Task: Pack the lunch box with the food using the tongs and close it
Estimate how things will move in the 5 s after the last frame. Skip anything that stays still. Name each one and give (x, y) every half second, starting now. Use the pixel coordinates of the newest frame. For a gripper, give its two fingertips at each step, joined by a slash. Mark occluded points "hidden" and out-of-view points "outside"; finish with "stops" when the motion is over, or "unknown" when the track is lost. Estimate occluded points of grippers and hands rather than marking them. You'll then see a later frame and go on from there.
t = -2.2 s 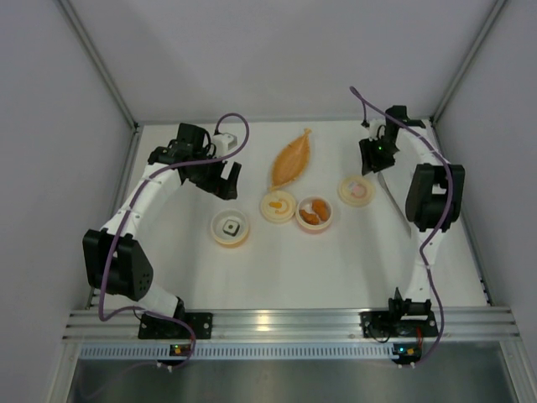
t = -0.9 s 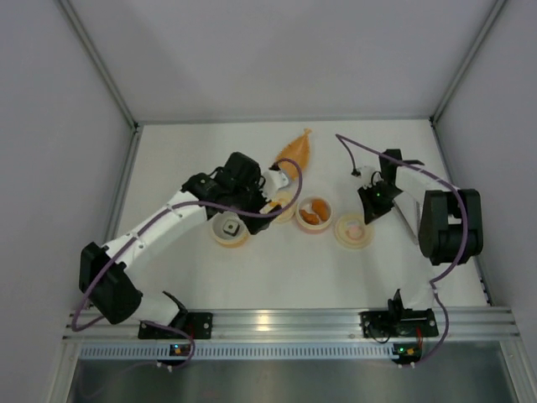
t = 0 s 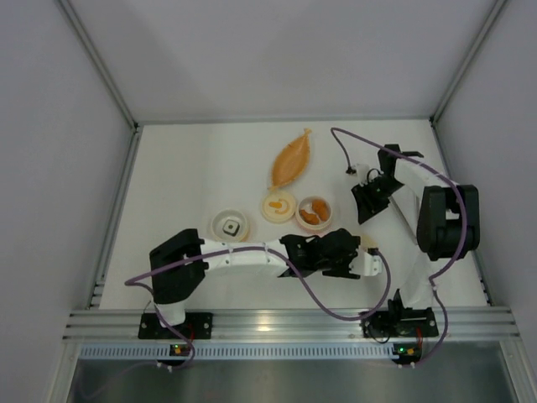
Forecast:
robot's left gripper: (342, 244)/(342, 264) (356, 245)/(357, 261) (359, 247)/(360, 262) (361, 249)/(361, 264) (360, 249)/(361, 260) (358, 255)/(358, 258) (350, 241)/(350, 242) (346, 231)/(347, 253) (350, 239)/(350, 261) (349, 248)/(350, 271) (352, 248)/(353, 269)
robot's right gripper: (360, 223)/(364, 220) (354, 231)/(359, 227) (357, 235)/(361, 231) (359, 240)/(362, 236) (359, 241)/(362, 238) (361, 240)/(362, 238) (360, 242)/(361, 241) stops

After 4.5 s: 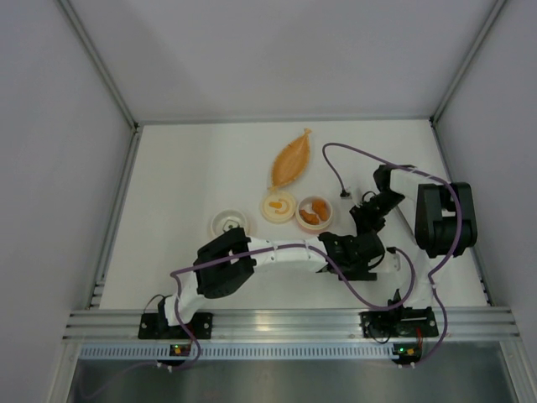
cream lid with pink handle: hidden hidden hidden hidden hidden (348, 262) (348, 262) (348, 262) (346, 263) (343, 250) (322, 205)
robot's left gripper: (349, 248)/(350, 271) (352, 248)/(353, 269) (350, 256)/(351, 266) (347, 259)/(348, 263) (348, 246)/(348, 248) (347, 233)/(349, 251) (345, 231)/(349, 249) (346, 246)/(350, 261) (346, 257)/(347, 259) (336, 256)/(337, 258) (305, 168)/(306, 169)
robot's right gripper: (359, 245)/(360, 244) (358, 246)/(360, 245) (358, 246)/(359, 245) (358, 246)/(359, 245) (358, 247)/(359, 246) (358, 248)/(359, 247) (358, 248)/(359, 246) (357, 248)/(358, 246) (357, 248)/(359, 246) (348, 202)/(357, 193) (369, 178)/(387, 174)

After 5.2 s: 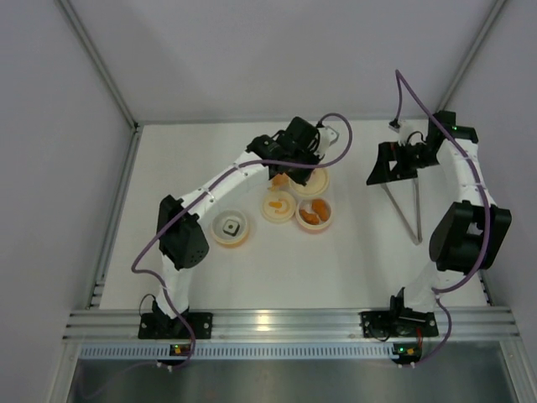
cream lid with pink handle: (309, 180) (312, 201) (314, 208) stops
robot's left gripper: (306, 178)/(308, 179) (309, 199)/(311, 200) (313, 206)/(314, 207) (313, 208)/(314, 209) (312, 205)/(322, 215) (312, 204)/(326, 218) (315, 202)/(329, 216) (317, 201)/(331, 215) (316, 200)/(330, 215) (307, 205)/(320, 221) (310, 203)/(314, 207)
robot's right gripper: (367, 183)/(385, 181) (366, 189)/(384, 187) (366, 190)/(384, 187) (365, 192)/(383, 190) (365, 193)/(382, 191) (364, 195)/(381, 193) (364, 199)/(381, 197) (366, 199)/(382, 196) (365, 199)/(382, 196) (365, 198)/(381, 196) (362, 198)/(376, 196)

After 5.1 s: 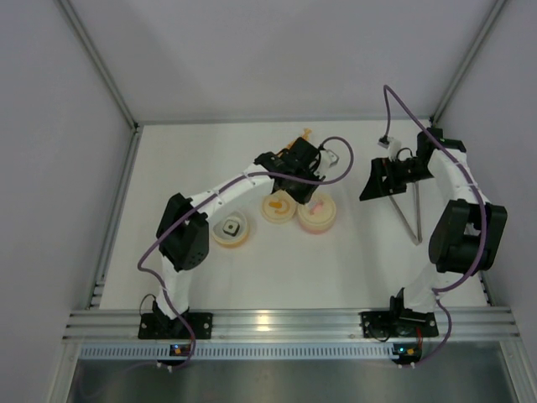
cream lid with pink handle: (317, 211) (317, 211) (317, 211) (317, 211) (317, 211) (317, 213) (317, 230) (322, 250) (322, 255) stops
round pink container with fried food: (316, 216) (316, 216) (316, 216) (316, 216) (316, 216) (316, 218) (316, 235) (321, 256) (321, 261) stops
cream lid with orange handle: (278, 207) (278, 207) (278, 207) (278, 207) (278, 207) (278, 207) (278, 207) (278, 207) (281, 209) (287, 215) (294, 220)
robot's left gripper: (306, 199)/(309, 201) (313, 203)/(315, 205) (321, 214)/(322, 216) (293, 166)/(308, 182) (245, 172)/(261, 181) (246, 177)/(261, 185) (259, 197)/(270, 207) (266, 204)/(278, 213) (277, 199)/(289, 209) (298, 216)/(309, 224) (286, 194)/(295, 199)
robot's right gripper: (360, 199)/(374, 196) (360, 199)/(374, 197) (359, 200)/(373, 198) (335, 203)/(347, 199) (324, 195)/(335, 190) (317, 202)/(324, 198) (325, 223)/(327, 220) (330, 243)/(335, 239) (331, 242)/(340, 233) (330, 213)/(342, 206) (331, 207)/(342, 204)

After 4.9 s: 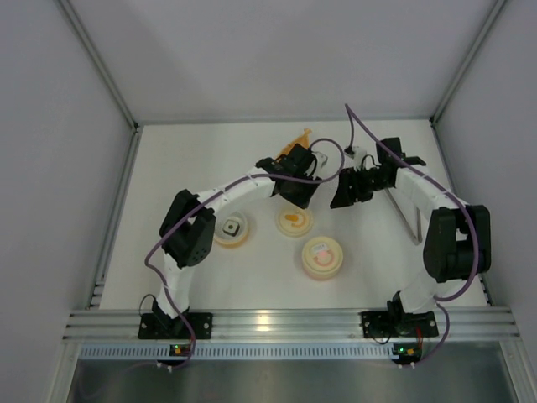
cream lid with orange handle: (294, 220) (294, 220) (296, 220) (304, 221) (305, 213) (300, 211) stops
robot's left gripper: (296, 200)/(307, 206) (267, 212)/(273, 215) (276, 217)/(282, 220) (288, 214)/(290, 214) (287, 208)/(289, 208) (284, 206)/(286, 206) stops
robot's right gripper: (331, 206)/(343, 202) (318, 212)/(325, 211) (311, 216)/(317, 216) (309, 217)/(314, 217) (311, 214)/(316, 214) (306, 213)/(310, 214) (296, 204)/(299, 205) (311, 199)/(316, 200) (312, 206)/(318, 207) (308, 210)/(312, 211) (306, 210)/(308, 211)

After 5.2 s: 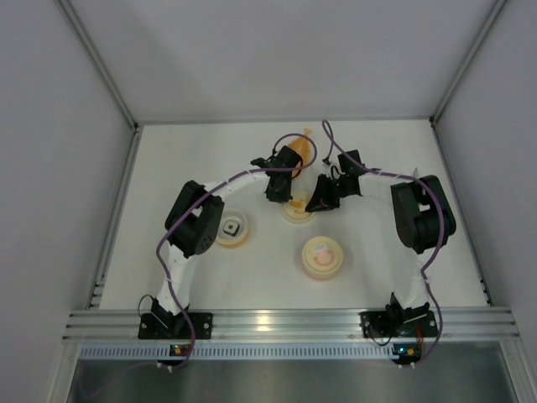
cream lid with orange handle: (298, 207) (299, 206) (303, 209) (302, 211) (301, 212) (301, 204) (303, 191) (234, 200) (225, 224) (228, 219) (229, 219)
robot's left gripper: (282, 203)/(284, 203) (284, 203)/(286, 203) (286, 203)/(288, 203) (273, 210)/(288, 213) (293, 208)/(307, 211) (306, 211)/(306, 211) (301, 189)/(301, 189) (227, 216)/(228, 216) (222, 220)/(223, 220) (227, 217)/(227, 217) (230, 218)/(230, 218)
robot's right gripper: (305, 209)/(306, 210) (293, 201)/(295, 201) (294, 198)/(296, 199) (319, 182)/(327, 183) (340, 181)/(356, 186) (343, 182)/(358, 187) (347, 181)/(363, 185) (349, 182)/(366, 187) stops

